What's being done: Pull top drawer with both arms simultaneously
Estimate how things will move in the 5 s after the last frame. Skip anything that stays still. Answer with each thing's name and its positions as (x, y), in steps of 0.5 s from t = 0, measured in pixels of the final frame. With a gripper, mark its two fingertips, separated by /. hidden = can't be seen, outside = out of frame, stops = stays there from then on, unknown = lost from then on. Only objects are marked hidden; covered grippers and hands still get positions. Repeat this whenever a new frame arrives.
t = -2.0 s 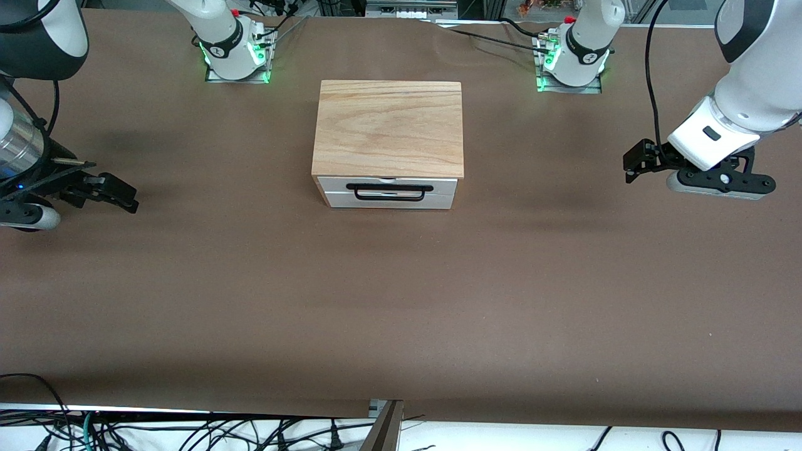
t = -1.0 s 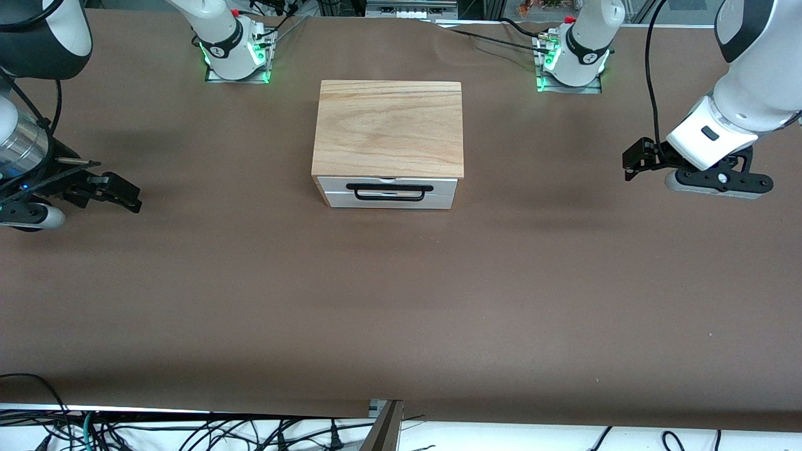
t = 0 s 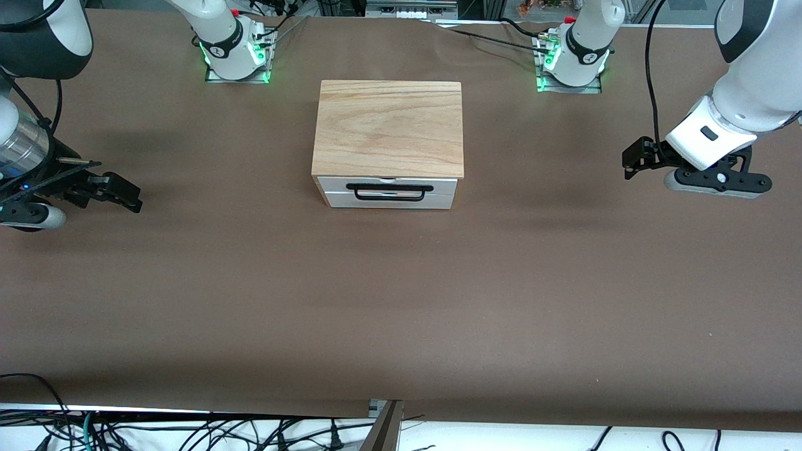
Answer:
robot's left gripper: (628, 174)/(677, 179) (622, 171)/(670, 177) (561, 164)/(599, 174) (478, 186)/(502, 197) (427, 192)/(438, 206) (410, 196)/(415, 206) (408, 185)/(411, 193) stops
robot's right gripper: (88, 204)/(137, 209) (94, 206)/(142, 210) (172, 218)/(212, 218) (256, 232)/(276, 229) (307, 238)/(315, 229) (341, 225)/(344, 215) (353, 208)/(350, 196) (360, 201)/(356, 188) (363, 197)/(361, 189) stops

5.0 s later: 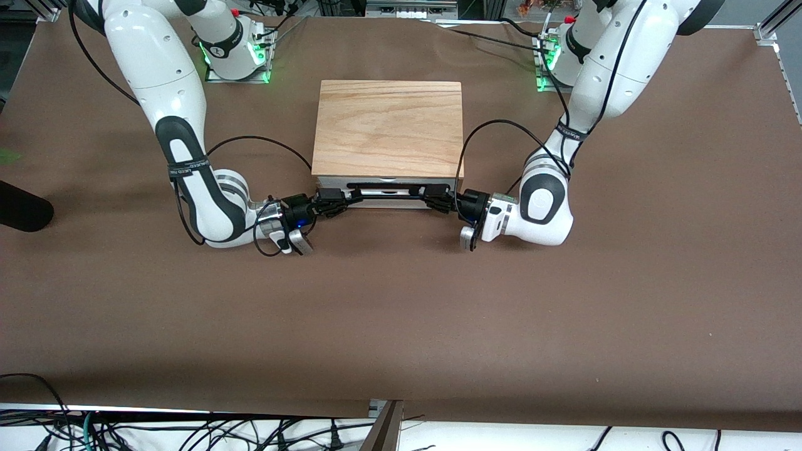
white-fronted wooden drawer with black handle: (388, 144) (388, 145) (387, 156) (387, 172) (387, 183) (388, 192) stops
robot's left gripper: (409, 189)/(410, 192) (409, 191)/(410, 193) (408, 206)/(409, 208) (407, 221)/(407, 222) (406, 230)/(407, 231) (404, 238)/(407, 241) (412, 239)/(416, 247) (421, 245)/(426, 258) (456, 240)/(475, 261) (532, 212)/(568, 235) (619, 181)/(672, 197)
robot's right gripper: (363, 195)/(362, 192) (363, 196)/(362, 193) (362, 211)/(361, 209) (363, 229)/(362, 227) (363, 238)/(362, 236) (363, 249)/(362, 248) (353, 267)/(352, 264) (326, 284)/(324, 277) (280, 282)/(293, 281) (215, 275)/(246, 273) (126, 250)/(174, 243)

